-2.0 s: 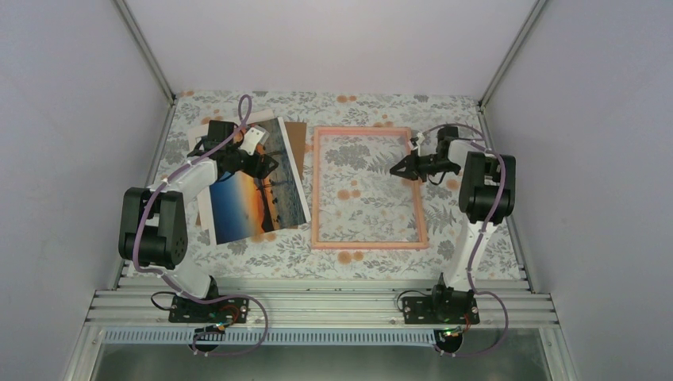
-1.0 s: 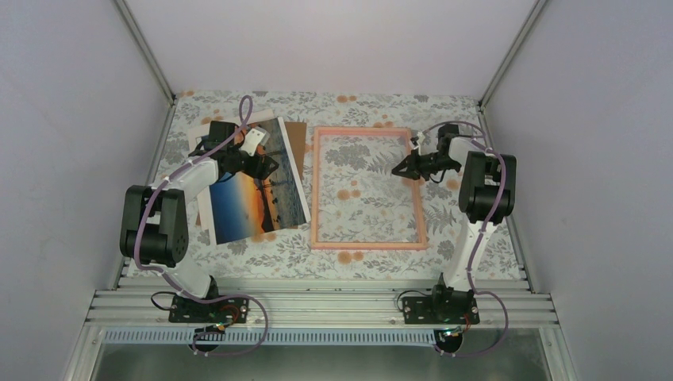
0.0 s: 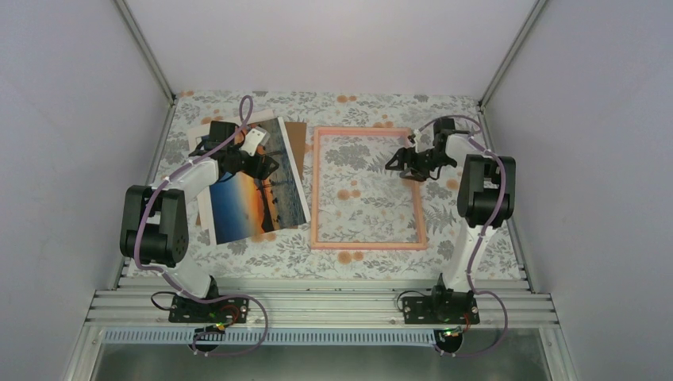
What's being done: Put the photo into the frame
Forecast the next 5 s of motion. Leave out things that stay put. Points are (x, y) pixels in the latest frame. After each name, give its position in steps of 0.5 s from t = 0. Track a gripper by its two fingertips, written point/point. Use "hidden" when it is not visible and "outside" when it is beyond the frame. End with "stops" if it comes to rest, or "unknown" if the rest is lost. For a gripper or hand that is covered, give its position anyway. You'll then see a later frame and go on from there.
sunset photo: (252, 179) (252, 179) (252, 179) (252, 179) (252, 179) (252, 179) (252, 179) (254, 179) (254, 178) (236, 163) (212, 141)
cream mat border: (245, 175) (245, 175) (245, 175) (245, 175) (245, 175) (245, 175) (245, 175) (247, 173) (245, 170) (229, 153) (210, 128)
robot's left gripper: (260, 156)/(278, 165) (260, 156)/(278, 165) (260, 152)/(279, 162) (256, 155)/(279, 175) (205, 150)/(233, 166) (182, 170)/(200, 168) (189, 182)/(197, 177) (197, 178)/(202, 175) (202, 174)/(203, 173) (190, 153)/(190, 153) (175, 123)/(175, 123)
robot's right gripper: (386, 167)/(400, 176) (390, 163)/(413, 171) (396, 165)/(418, 169) (387, 170)/(407, 169) (357, 162)/(375, 151) (301, 185)/(312, 172) (274, 173)/(285, 164) (280, 178)/(289, 172) (280, 177)/(289, 172) (275, 176)/(290, 166) (274, 153)/(292, 137)

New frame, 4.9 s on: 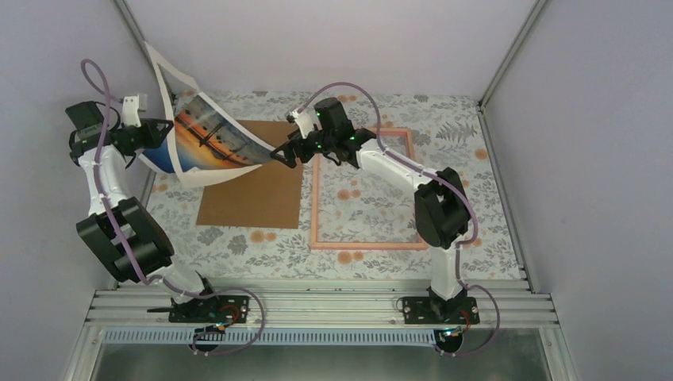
sunset photo: (206, 140) (239, 143) (253, 140) (258, 142) (251, 140) (238, 156) (225, 178) (212, 200) stops
cream mat border: (204, 128) (233, 121) (241, 114) (249, 115) (258, 115) (266, 117) (275, 121) (283, 124) (312, 104) (323, 106) (326, 115)
robot's left gripper: (172, 123)/(172, 123) (205, 117)/(205, 117) (214, 121)/(214, 121) (227, 128)/(227, 128) (244, 130)/(244, 130) (244, 127)/(244, 127) (246, 132)/(246, 132) (250, 131)/(250, 132) (269, 116)/(269, 117) (272, 119)/(272, 119) (267, 117)/(267, 117)
robot's right gripper: (272, 154)/(290, 138) (303, 142)/(321, 127) (309, 150)/(324, 143) (303, 160)/(305, 160) (281, 139)/(282, 139) (275, 122)/(275, 122) (261, 138)/(271, 135) (294, 158)/(306, 137) (360, 133)/(378, 129) (360, 129)/(365, 128) (365, 134)/(368, 134)

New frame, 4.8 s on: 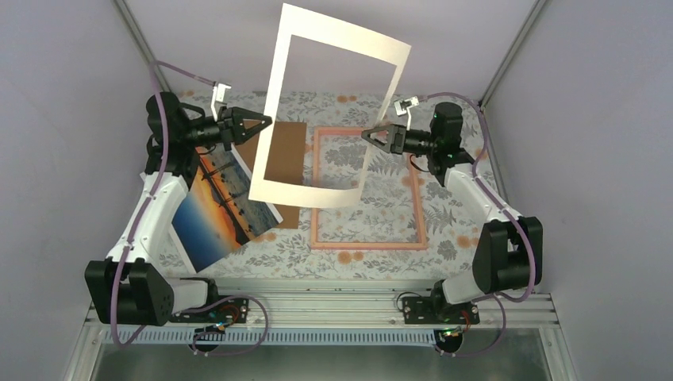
cream mat border: (325, 112) (328, 121) (338, 142) (351, 174) (359, 179) (365, 182) (367, 183) stops
robot's left gripper: (270, 119)/(270, 119) (266, 116)/(266, 117) (289, 145)/(290, 146) (287, 168)/(305, 170) (274, 166)/(296, 168) (274, 165)/(296, 168) (275, 166)/(297, 168) (275, 167)/(297, 169) (276, 168)/(298, 169) (275, 167)/(297, 169) (262, 152)/(288, 161)
robot's right gripper: (363, 134)/(366, 133) (371, 133)/(373, 133) (383, 149)/(383, 149) (389, 173)/(389, 173) (396, 178)/(397, 179) (405, 181)/(406, 181) (407, 180)/(407, 180) (408, 184)/(408, 184) (405, 184)/(406, 184) (402, 178)/(419, 184) (401, 168)/(424, 171)

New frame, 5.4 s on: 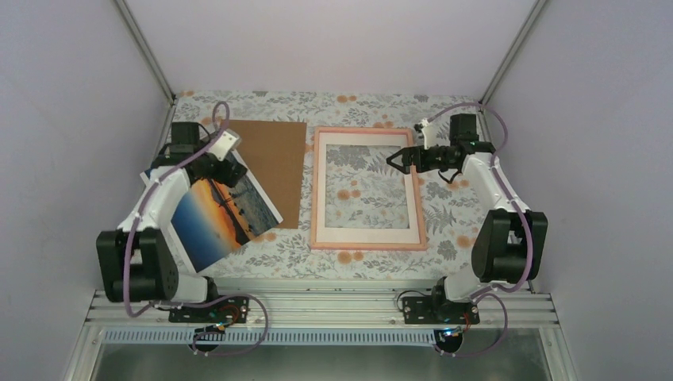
sunset photo: (211, 201) (211, 201) (214, 205) (221, 194) (256, 135) (300, 68) (336, 142) (351, 162) (360, 175) (354, 171) (359, 175)
robot's left gripper: (220, 154)/(245, 171) (186, 127)/(208, 144) (199, 140)/(210, 151) (205, 152)/(205, 152) (207, 97)/(208, 97) (279, 20)/(280, 21) (362, 130)/(363, 131) (386, 201)/(386, 201) (387, 216)/(387, 216) (382, 186)/(382, 186) (392, 197)/(392, 197)
robot's right gripper: (387, 161)/(406, 157) (384, 167)/(401, 163) (384, 167)/(400, 163) (384, 166)/(400, 163) (389, 161)/(407, 158) (424, 148)/(445, 149) (438, 143)/(459, 147) stops

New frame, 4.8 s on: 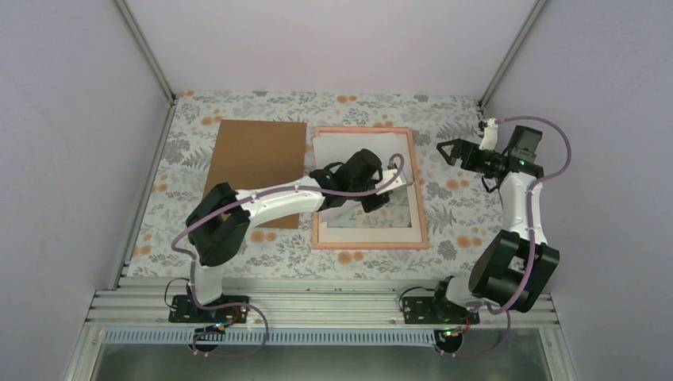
sunset photo: (356, 174) (365, 177) (366, 181) (367, 184) (367, 186) (367, 186) (367, 186) (369, 186) (378, 185) (385, 185) (385, 185)
pink wooden picture frame: (368, 187) (367, 187) (367, 187) (367, 187) (367, 187) (367, 187) (367, 187) (368, 187) (378, 186) (385, 185) (385, 185)
robot's left gripper: (391, 192)/(391, 192) (389, 209)/(389, 210) (390, 207)/(391, 208) (389, 205)/(391, 224) (384, 175)/(391, 211) (292, 135)/(313, 157) (209, 147)/(236, 152) (201, 157)/(228, 157) (198, 167)/(225, 165) (197, 169)/(220, 167) (210, 176)/(226, 175)
robot's right gripper: (439, 146)/(460, 151) (438, 146)/(459, 152) (438, 147)/(458, 153) (438, 147)/(458, 153) (434, 150)/(454, 155) (384, 148)/(405, 143) (302, 163)/(320, 157) (282, 179)/(304, 182) (298, 170)/(324, 174) (291, 170)/(314, 175) (291, 167)/(310, 174)

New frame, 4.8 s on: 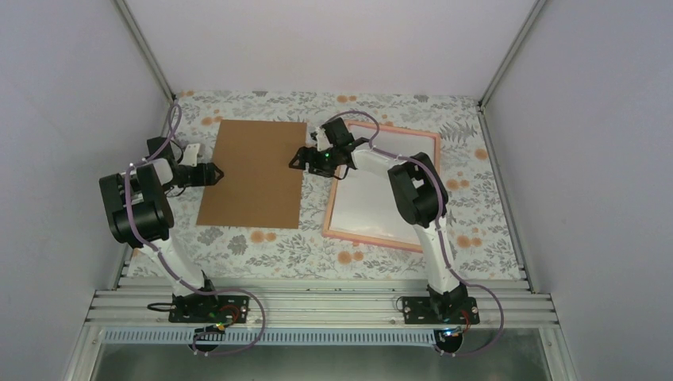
sunset photo: (385, 185) (385, 185) (389, 185) (393, 184) (400, 184) (427, 184) stops
pink wooden picture frame: (385, 185) (385, 185) (389, 185) (393, 185) (400, 185) (427, 185) stops
brown backing board: (256, 174) (262, 173) (275, 176) (288, 180) (294, 181) (295, 181) (292, 180) (293, 181) (314, 176) (332, 182) (339, 187)
robot's left gripper: (205, 176)/(223, 175) (215, 176)/(229, 176) (226, 178)/(239, 178) (230, 179)/(247, 182) (225, 181)/(247, 185) (234, 181)/(254, 185) (239, 177)/(257, 180) (246, 177)/(260, 180) (258, 182)/(271, 184) (299, 185)/(309, 188) (290, 189)/(301, 192)
robot's right gripper: (291, 167)/(311, 173) (291, 163)/(309, 172) (289, 158)/(306, 168) (314, 156)/(333, 165) (319, 171)/(342, 179) (335, 175)/(359, 182) (324, 172)/(345, 180) (321, 168)/(339, 178) (334, 147)/(348, 159) (385, 148)/(402, 162) (386, 174)/(401, 180)

